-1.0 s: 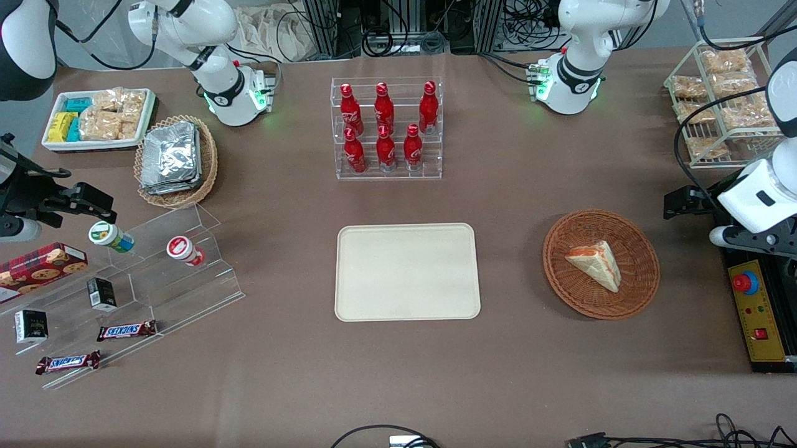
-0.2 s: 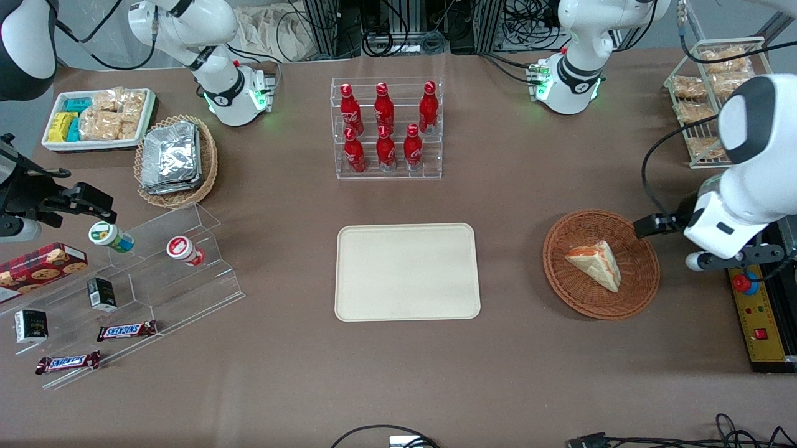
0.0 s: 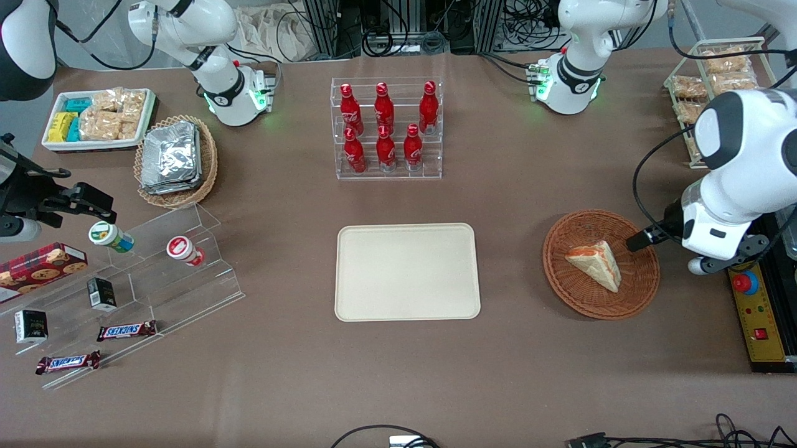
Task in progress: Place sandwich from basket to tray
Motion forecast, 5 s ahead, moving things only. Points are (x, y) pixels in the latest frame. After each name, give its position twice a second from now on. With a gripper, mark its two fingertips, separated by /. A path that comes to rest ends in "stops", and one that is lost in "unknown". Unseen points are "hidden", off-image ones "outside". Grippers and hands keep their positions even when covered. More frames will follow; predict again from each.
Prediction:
triangular sandwich: (596, 264) (596, 264) (596, 264) (596, 264) (624, 265) (649, 265) hidden hidden hidden hidden hidden
right gripper: (628, 240)/(630, 249) (608, 259)/(614, 269) (594, 266)/(601, 276) (590, 261)/(598, 271) (616, 262)/(623, 272) (641, 252)/(645, 262) (573, 261)/(581, 268) (500, 271)/(513, 274) (459, 277)/(473, 278) (449, 271)/(465, 272) (462, 254)/(479, 256)

